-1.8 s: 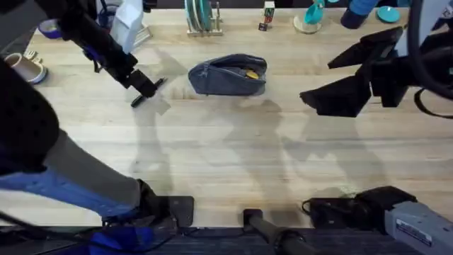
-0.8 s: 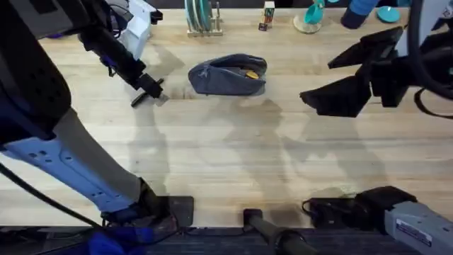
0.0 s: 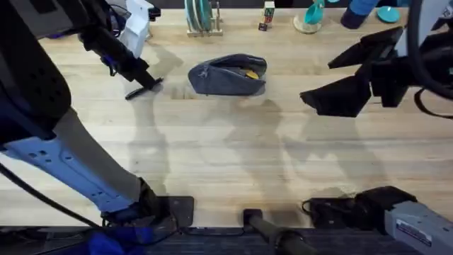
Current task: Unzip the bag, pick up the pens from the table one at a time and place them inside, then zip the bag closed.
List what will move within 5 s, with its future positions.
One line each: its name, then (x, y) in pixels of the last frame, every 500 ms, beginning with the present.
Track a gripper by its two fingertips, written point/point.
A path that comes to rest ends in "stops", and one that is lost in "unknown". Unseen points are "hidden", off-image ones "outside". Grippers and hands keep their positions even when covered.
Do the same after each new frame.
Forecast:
black pen: (144, 89) (144, 89) (136, 71) (129, 54) (131, 43) (161, 45) (205, 36) (227, 31) (245, 31) (246, 48) (245, 56)
robot's left gripper: (150, 84)/(151, 84) (151, 83)/(151, 83) (147, 71)/(147, 71) (132, 46)/(132, 46) (133, 37)/(133, 37) (167, 42)/(167, 42) (210, 32)/(210, 32) (243, 22)/(243, 22) (248, 26)/(248, 26) (250, 47)/(250, 47) (250, 53)/(250, 53)

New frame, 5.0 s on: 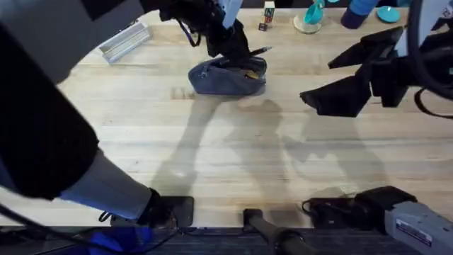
black pen: (245, 56) (243, 58) (239, 62) (236, 66) hidden hidden hidden hidden hidden hidden hidden
robot's left gripper: (250, 53)/(250, 53) (249, 55)/(249, 55) (246, 60)/(246, 60) (243, 63)/(243, 63) (243, 65)/(243, 65) (239, 52)/(246, 78) (240, 45)/(249, 70) (232, 9)/(248, 37) (217, 4)/(242, 28) (197, 15)/(225, 32) (191, 17)/(222, 35)

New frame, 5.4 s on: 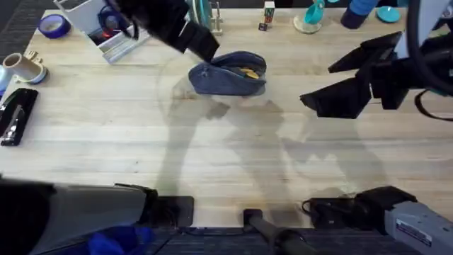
robot's left gripper: (177, 39)/(208, 56) (163, 64)/(194, 77) (146, 65)/(173, 80) (139, 51)/(164, 75) (115, 46)/(145, 67) (119, 48)/(147, 67) stops
robot's right gripper: (303, 94)/(329, 68) (303, 94)/(329, 69) (303, 94)/(329, 69) (303, 94)/(329, 69) (303, 91)/(331, 71) (302, 76)/(333, 63) (308, 71)/(343, 67) (309, 69)/(344, 70) (275, 74)/(314, 71) (231, 68)/(269, 66) (212, 76)/(249, 77)

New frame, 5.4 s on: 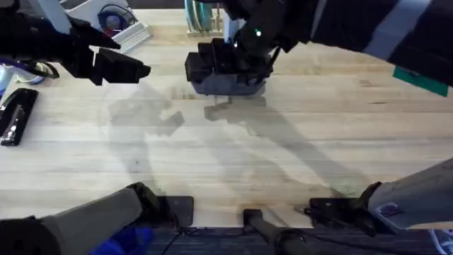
robot's left gripper: (121, 46)/(148, 65) (123, 43)/(147, 64) (133, 43)/(149, 64) (141, 45)/(153, 66) (140, 40)/(153, 63) (142, 43)/(154, 65) stops
robot's right gripper: (201, 79)/(237, 79) (199, 75)/(235, 76) (199, 74)/(235, 76) (198, 72)/(234, 75) (194, 76)/(230, 79) (190, 77)/(225, 80) (189, 77)/(223, 80) (185, 66)/(219, 70) (188, 69)/(219, 71) (189, 71)/(218, 72) (195, 74)/(217, 75)

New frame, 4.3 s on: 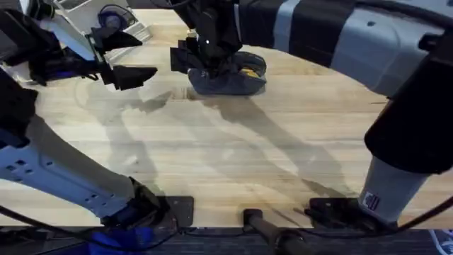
robot's left gripper: (142, 43)/(154, 65) (142, 43)/(154, 65) (143, 45)/(156, 67) (143, 45)/(155, 66) (143, 43)/(155, 64) (142, 41)/(155, 62) (142, 40)/(154, 60) (155, 38)/(166, 61) (186, 50)/(192, 70) (195, 56)/(198, 68) (196, 59)/(198, 69)
robot's right gripper: (188, 70)/(219, 72) (192, 74)/(219, 75) (200, 74)/(212, 75) (206, 74)/(206, 74) (207, 75)/(207, 75) (207, 72)/(207, 72) (209, 73)/(209, 73) stops

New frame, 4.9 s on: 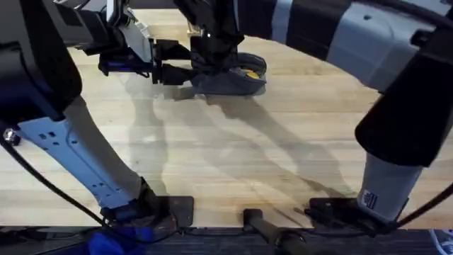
robot's left gripper: (195, 58)/(198, 69) (200, 66)/(200, 66) stops
robot's right gripper: (211, 71)/(211, 71) (212, 70)/(212, 70) (213, 71)/(213, 71) (217, 75)/(218, 75) (227, 77)/(227, 77) (241, 79)/(242, 79) (246, 78)/(246, 78) (265, 78)/(265, 78) (277, 74)/(277, 74) (281, 75)/(281, 75) (269, 68)/(286, 70)

